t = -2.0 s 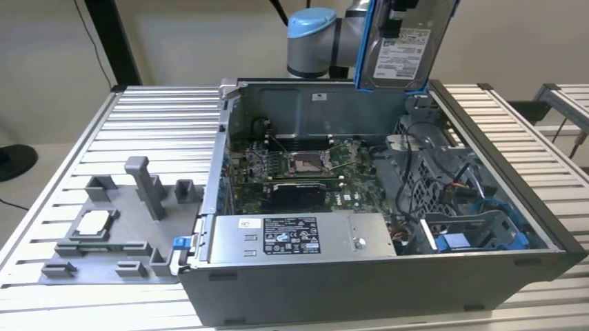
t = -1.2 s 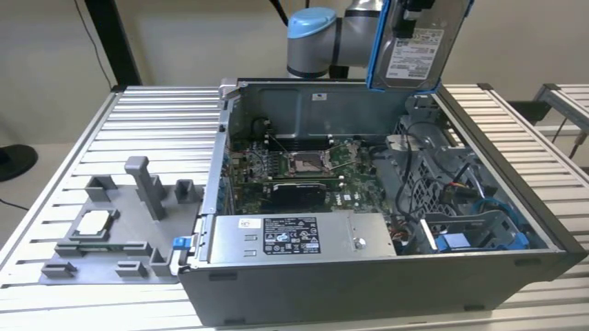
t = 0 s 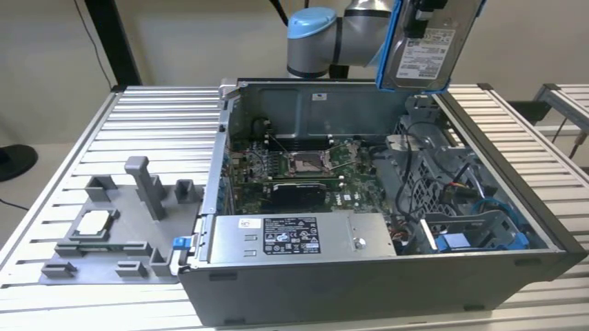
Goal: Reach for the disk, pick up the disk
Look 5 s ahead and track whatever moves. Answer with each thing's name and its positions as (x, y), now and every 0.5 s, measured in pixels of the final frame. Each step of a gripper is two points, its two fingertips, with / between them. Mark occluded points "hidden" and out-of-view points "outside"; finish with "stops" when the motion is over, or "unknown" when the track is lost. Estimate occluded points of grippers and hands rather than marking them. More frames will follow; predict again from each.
hard disk in blue caddy: (431, 31) (431, 31) (432, 32) (434, 34) (435, 35) (437, 36) (439, 39) (442, 42) (444, 44) (447, 47) (449, 50)
gripper: (421, 31)/(421, 31) (422, 31)/(422, 31) (423, 32)/(423, 32) (424, 34)/(424, 34) (426, 36)/(426, 36) (428, 37)/(428, 37) (430, 40)/(430, 40) (432, 42)/(432, 42) (435, 45)/(435, 45) (437, 48)/(437, 48) (440, 51)/(440, 51)

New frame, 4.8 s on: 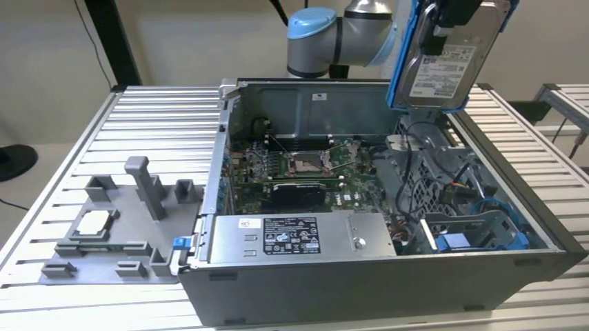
hard disk in blue caddy: (448, 49) (450, 52) (453, 55) (455, 58) (457, 61) (461, 65) (467, 72) (476, 80) (484, 89) (493, 97) (502, 106)
gripper: (439, 50)/(439, 50) (441, 52)/(441, 52) (443, 55)/(443, 55) (446, 58)/(446, 58) (448, 61)/(448, 61) (452, 67)/(452, 67) (457, 73)/(457, 73) (465, 81)/(465, 81) (476, 90)/(476, 90) (485, 100)/(485, 100) (495, 112)/(495, 112)

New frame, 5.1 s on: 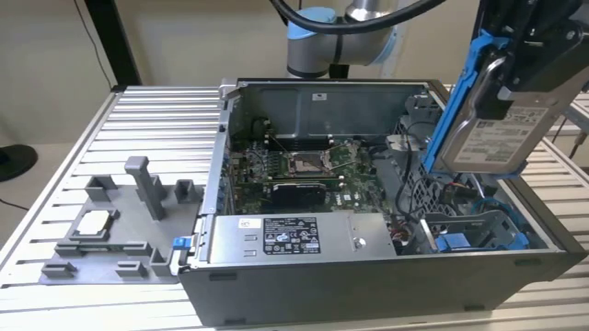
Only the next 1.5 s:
hard disk in blue caddy: (504, 109) (514, 120) (520, 128) (526, 134)
gripper: (497, 114)/(497, 114) (505, 125)/(505, 125) (512, 134)/(512, 134) (514, 139)/(514, 139)

